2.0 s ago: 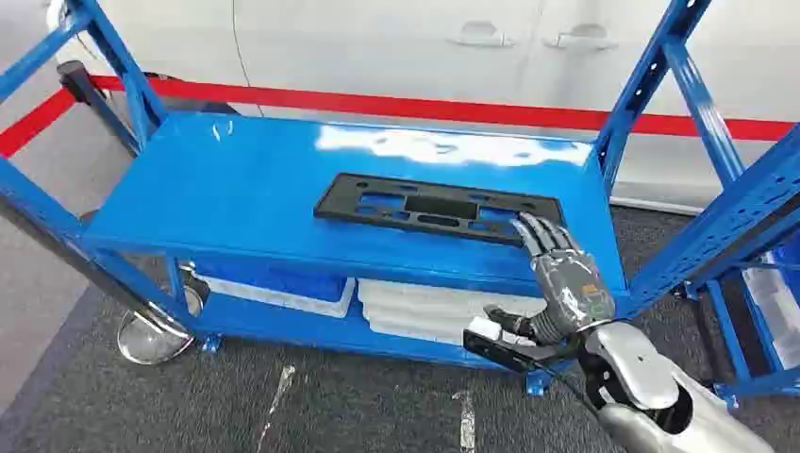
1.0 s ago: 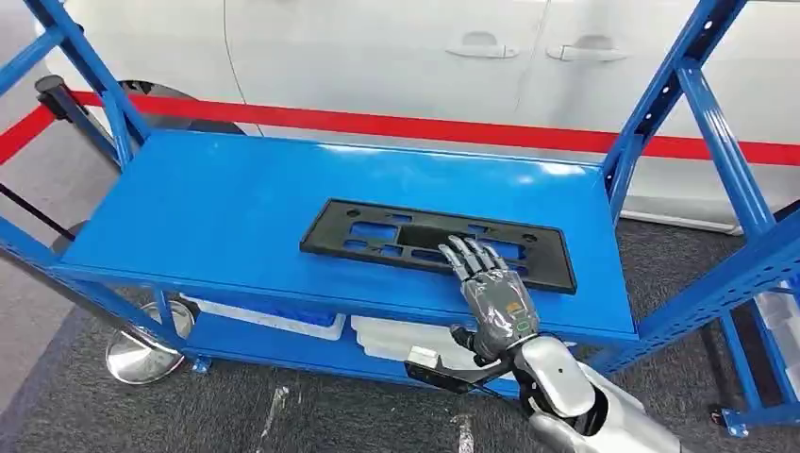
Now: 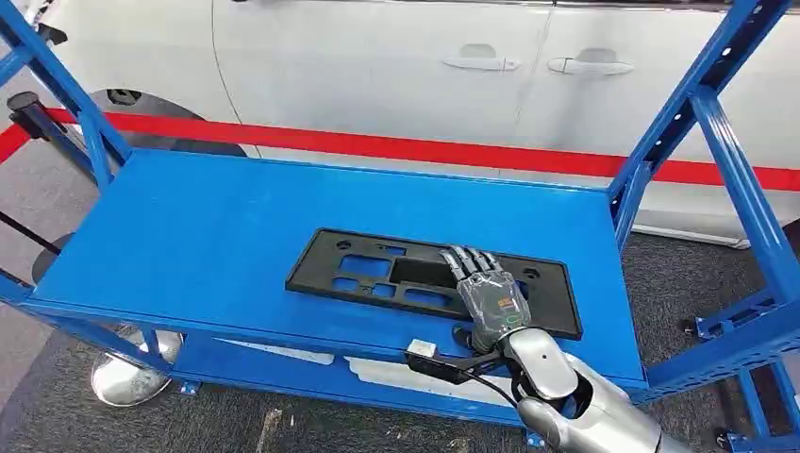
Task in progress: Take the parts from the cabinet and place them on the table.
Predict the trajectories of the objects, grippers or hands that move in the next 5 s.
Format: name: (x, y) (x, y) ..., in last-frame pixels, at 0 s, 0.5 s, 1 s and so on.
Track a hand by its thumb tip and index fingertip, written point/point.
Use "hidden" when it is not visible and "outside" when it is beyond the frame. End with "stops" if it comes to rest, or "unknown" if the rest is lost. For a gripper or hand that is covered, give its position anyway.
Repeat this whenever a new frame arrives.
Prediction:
black license plate holder: (435, 283) (446, 287) (458, 291) (468, 292) (464, 267) (462, 261) (456, 274) (426, 305) (402, 328) (399, 322) (396, 324)
five-fingered robot hand: (455, 332)/(442, 253) (459, 326)/(447, 267) (462, 320)/(451, 281) (471, 315)/(459, 283) (476, 303)/(468, 267) (480, 304)/(473, 266) (479, 318)/(471, 279) (458, 347)/(442, 305) (440, 369)/(422, 325) (438, 370)/(429, 322) (435, 376)/(430, 324)

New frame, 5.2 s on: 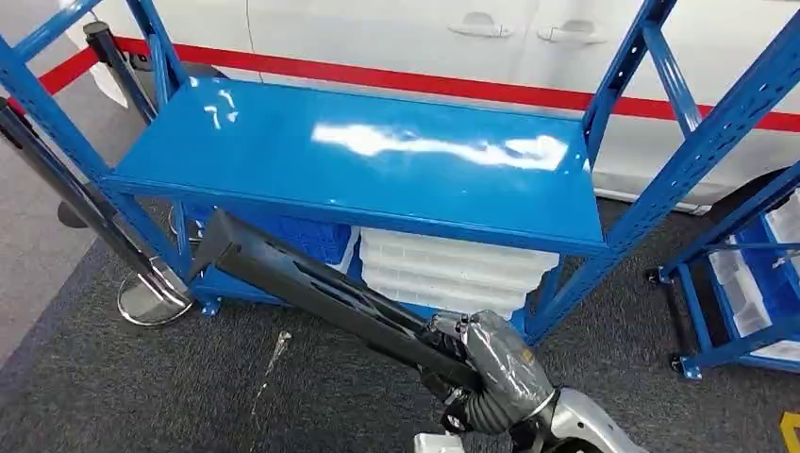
black license plate holder: (395, 328) (405, 323) (405, 324) (405, 325) (383, 317) (402, 318) stops
five-fingered robot hand: (434, 380)/(428, 327) (442, 377)/(438, 327) (442, 377)/(436, 325) (442, 377)/(436, 327) (423, 370)/(412, 318) (444, 373)/(435, 322) (452, 376)/(444, 324) stops

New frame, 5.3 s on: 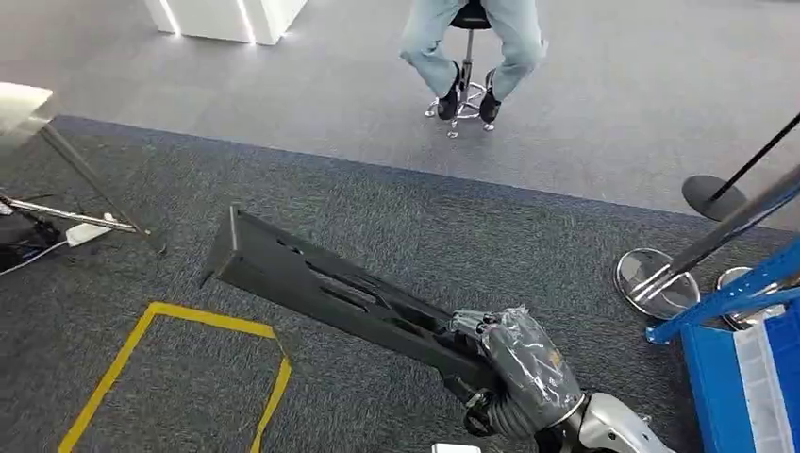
black license plate holder: (408, 319) (408, 319) (409, 315) (401, 320) (402, 317) (408, 316) (411, 310) (412, 304) stops
five-fingered robot hand: (458, 378)/(446, 327) (456, 377)/(445, 325) (459, 375)/(448, 323) (454, 377)/(442, 325) (455, 374)/(442, 322) (455, 366)/(445, 318) (458, 360)/(446, 312) (461, 355)/(448, 305) (464, 353)/(449, 303) stops

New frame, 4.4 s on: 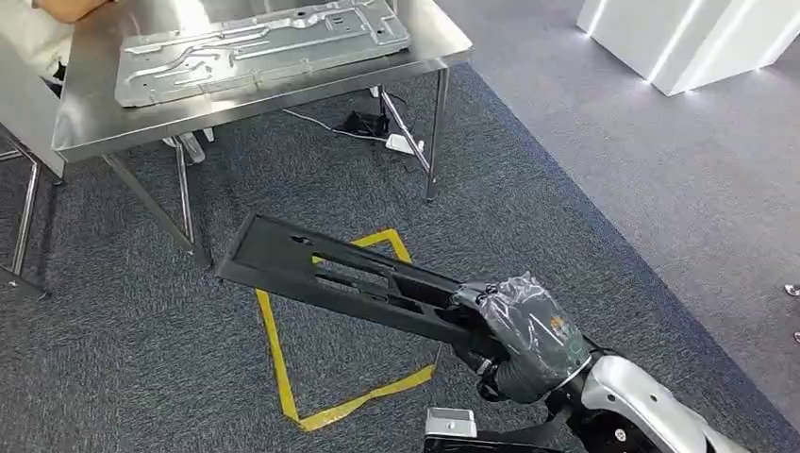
black license plate holder: (416, 302) (416, 301) (416, 300) (414, 299) (431, 307) (457, 284) (475, 268) (476, 260) (512, 224) (542, 211) (552, 217)
five-fingered robot hand: (466, 352)/(450, 302) (466, 351)/(450, 300) (466, 350)/(450, 299) (464, 349)/(446, 299) (478, 350)/(461, 302) (495, 327)/(485, 280) (508, 310)/(501, 265) (512, 302)/(504, 258) (546, 262)/(535, 216) (551, 247)/(534, 204) (529, 258)/(505, 231)
human hand: outside outside outside outside outside outside outside outside (266, 2)/(274, 5) (255, 8)/(263, 11) (267, 18)/(276, 22)

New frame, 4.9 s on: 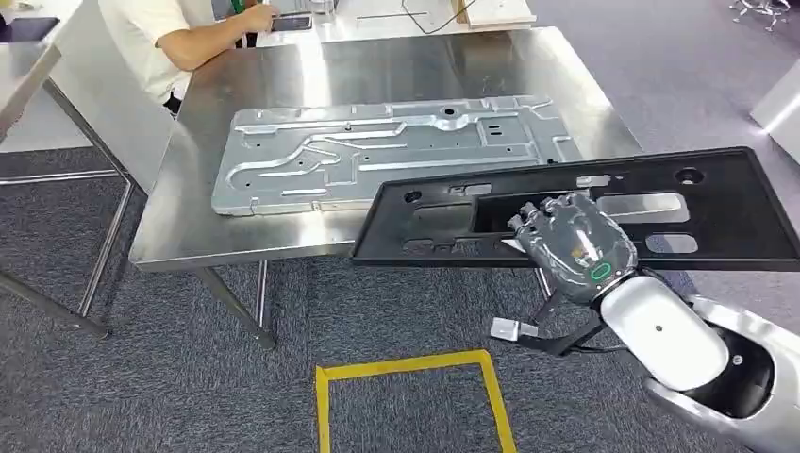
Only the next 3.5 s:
black license plate holder: (559, 210) (525, 242) (508, 252) (495, 254) (500, 252) (516, 268) (528, 284) (520, 283)
five-fingered robot hand: (535, 252)/(511, 224) (506, 285)/(479, 260) (493, 297)/(465, 272) (494, 301)/(467, 276) (503, 296)/(476, 268) (494, 308)/(477, 252) (479, 320)/(474, 237) (466, 315)/(468, 230)
human hand: (271, 14)/(280, 18) (251, 35)/(260, 38) (247, 55)/(257, 57) (224, 76)/(235, 77) (207, 85)/(219, 86) (211, 90)/(222, 92) stops

